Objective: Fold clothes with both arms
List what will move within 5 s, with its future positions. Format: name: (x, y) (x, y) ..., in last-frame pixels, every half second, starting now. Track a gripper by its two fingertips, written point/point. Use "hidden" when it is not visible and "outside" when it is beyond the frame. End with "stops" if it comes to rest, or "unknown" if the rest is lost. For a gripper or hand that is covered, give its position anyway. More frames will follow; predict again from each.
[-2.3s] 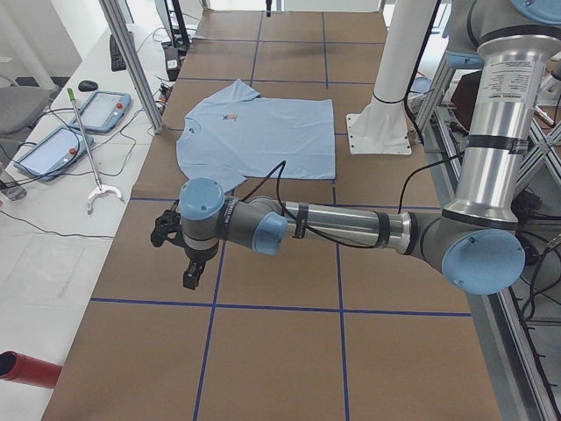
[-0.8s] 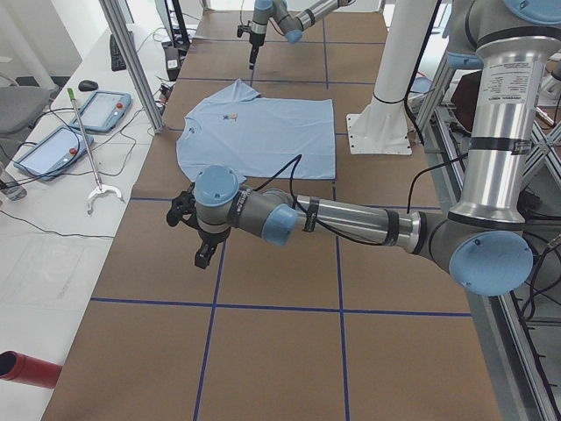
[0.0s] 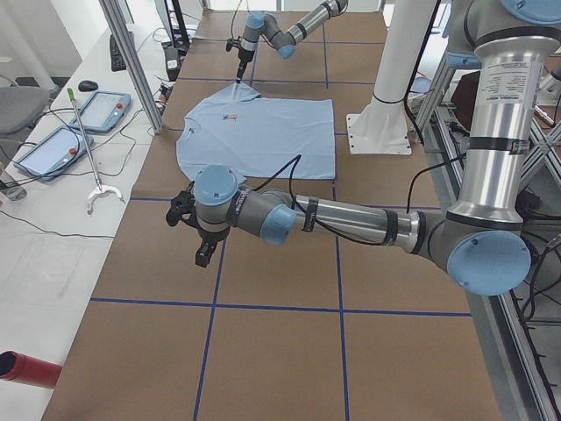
robot's left gripper: (206, 261)/(220, 233) (206, 261)/(220, 234) (206, 261)/(220, 234) (206, 261)/(220, 233) (206, 259)/(220, 231) (209, 234)/(218, 208) (207, 207)/(212, 186) (210, 197)/(212, 181) (209, 200)/(212, 186) (208, 203)/(210, 190) (211, 202)/(213, 191)
robot's right gripper: (238, 83)/(240, 78) (237, 82)/(239, 77) (237, 81)/(237, 81) (231, 92)/(231, 92) (225, 109)/(225, 108) (226, 116)/(231, 110) (234, 105)/(240, 100) (238, 102)/(243, 97) stops

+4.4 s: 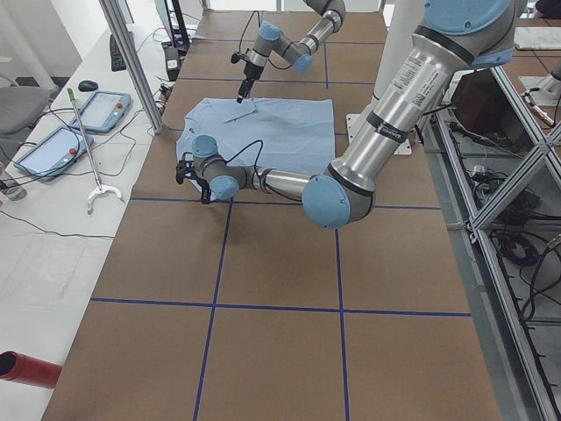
robot's left gripper: (208, 203)/(210, 189) (211, 202)/(212, 191) (210, 188)/(210, 188) (215, 153)/(215, 152) (217, 144)/(217, 138) (225, 133)/(225, 114) (239, 126)/(238, 105) stops
robot's right gripper: (239, 104)/(244, 98) (239, 104)/(244, 98) (240, 104)/(245, 99) (240, 104)/(245, 98) (240, 104)/(245, 98) (252, 100)/(256, 95) (291, 96)/(297, 91) (318, 101)/(325, 94) (328, 106)/(334, 99) (329, 106)/(333, 101) (331, 102)/(331, 101)

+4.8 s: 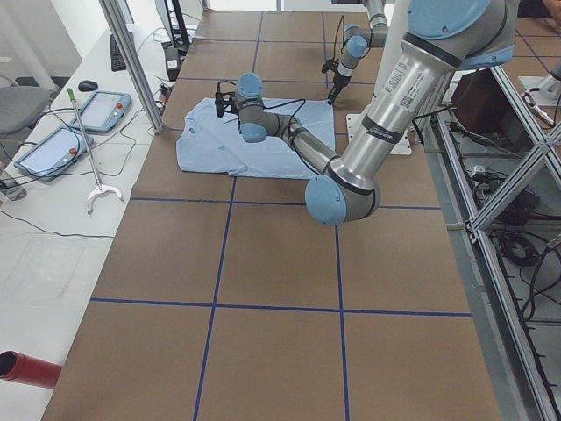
robot's left gripper: (241, 129)/(239, 108) (264, 136)/(260, 116) (309, 160)/(301, 144) (334, 176)/(324, 163) (339, 180)/(331, 170) (337, 175)/(336, 175) (339, 163)/(339, 163) (341, 177)/(335, 169) (339, 181)/(332, 171) (337, 182)/(331, 174) (334, 172)/(334, 171)

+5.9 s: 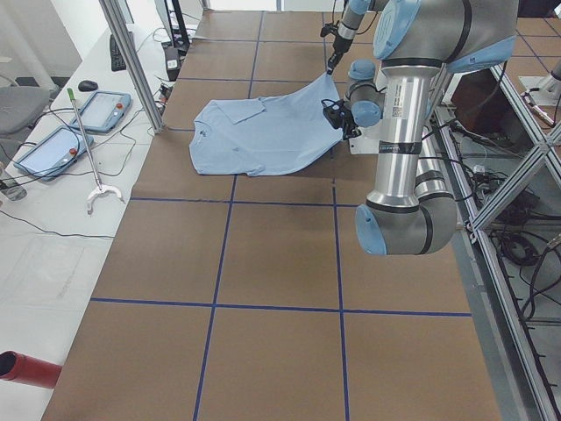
light blue t-shirt: (266, 132) (254, 135) (243, 137) (237, 138) (233, 139) stops
robot's left gripper: (346, 139)/(346, 139) (298, 139)/(298, 139) (246, 148)/(246, 148) (218, 156)/(217, 156) (207, 164)/(207, 163) (204, 166)/(204, 166) (203, 169)/(203, 168) (202, 171)/(202, 166) (204, 159)/(203, 155) stops
robot's right gripper: (331, 77)/(331, 77) (296, 76)/(297, 76) (253, 78)/(253, 78) (231, 88)/(231, 88) (221, 95)/(221, 95) (217, 95)/(217, 94) (217, 97)/(217, 96) (216, 99)/(222, 93) (245, 95)/(252, 90) (266, 99)/(273, 94) (270, 101)/(276, 97)

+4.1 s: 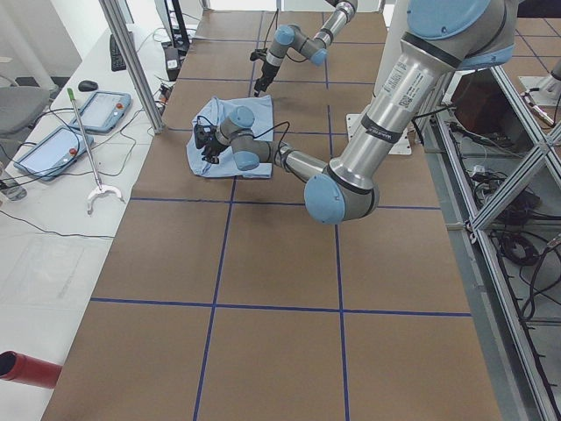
light blue t-shirt: (231, 139) (231, 139) (231, 139) (231, 139) (246, 130) (268, 117) (277, 114) (283, 113) stops
robot's left gripper: (204, 159)/(204, 155) (205, 159)/(205, 154) (205, 159)/(204, 155) (205, 162)/(205, 158) (205, 165)/(205, 160) (206, 161)/(206, 156) (217, 147)/(216, 141) (255, 141)/(253, 133) (297, 149)/(291, 139) (302, 153)/(297, 145) (300, 155)/(296, 148)
robot's right gripper: (253, 96)/(260, 91) (269, 99)/(275, 95) (270, 101)/(276, 98) (270, 101)/(272, 99) (270, 97)/(270, 97) (304, 82)/(304, 82) (341, 86)/(341, 86) (337, 84)/(341, 80) (298, 77)/(307, 74) (288, 78)/(297, 74) (287, 78)/(296, 75)

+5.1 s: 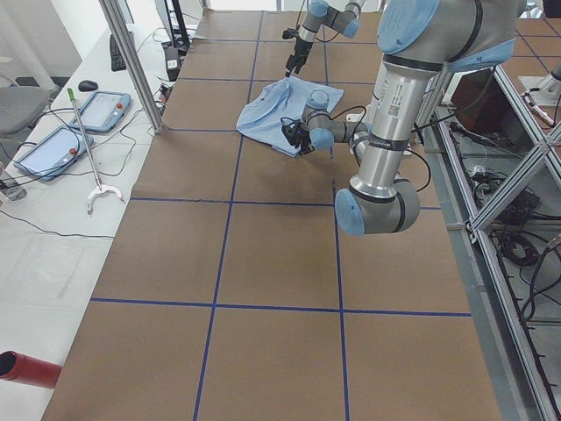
light blue t-shirt: (287, 113) (277, 120) (268, 126) (260, 132) (253, 135) (247, 138) stops
robot's left gripper: (299, 154)/(296, 149) (287, 152)/(287, 152) (248, 152)/(248, 152) (197, 146)/(197, 146) (194, 144)/(192, 138) (205, 147)/(203, 139) (211, 147)/(209, 139) stops
robot's right gripper: (287, 78)/(296, 75) (287, 79)/(296, 75) (286, 80)/(295, 76) (285, 81)/(293, 78) (283, 92)/(292, 89) (292, 109)/(294, 103) (290, 118)/(289, 112) stops

